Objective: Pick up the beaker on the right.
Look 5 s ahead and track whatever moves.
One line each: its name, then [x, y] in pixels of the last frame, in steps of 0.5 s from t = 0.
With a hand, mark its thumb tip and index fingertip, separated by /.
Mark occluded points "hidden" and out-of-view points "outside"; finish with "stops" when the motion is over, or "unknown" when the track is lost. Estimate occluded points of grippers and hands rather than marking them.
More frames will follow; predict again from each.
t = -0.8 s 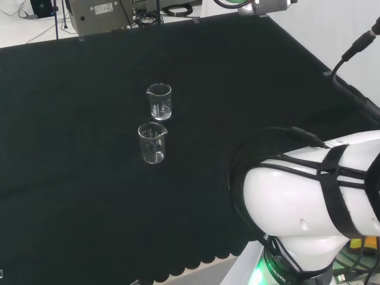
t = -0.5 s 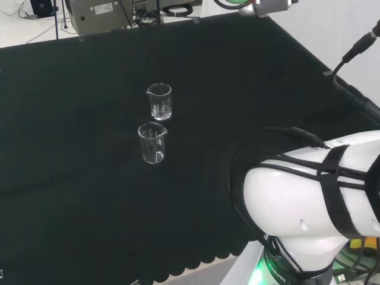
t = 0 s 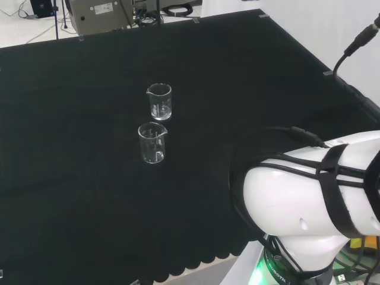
white and black robot hand: outside outside [185, 12]/[194, 0] [180, 34]/[187, 14] [176, 56]/[181, 27] [169, 67]/[172, 37] [173, 84]/[173, 59] [173, 89]/[174, 64] [172, 94]/[174, 68] [166, 98]/[168, 71] [161, 102]/[163, 75]

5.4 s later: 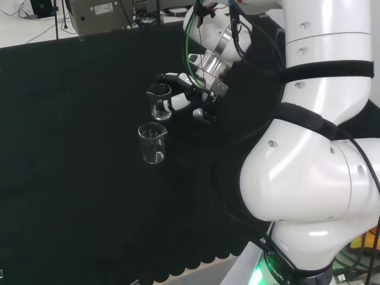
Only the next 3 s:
clear glass beaker: [160, 102] [160, 102] [160, 102] [160, 98] [161, 92] [162, 86] [167, 79]
white and black robot hand: [157, 105]/[159, 77] [154, 105]/[156, 78] [151, 105]/[153, 82] [150, 101]/[153, 81] [150, 96]/[154, 76] [150, 91]/[155, 71] [155, 85]/[161, 64]

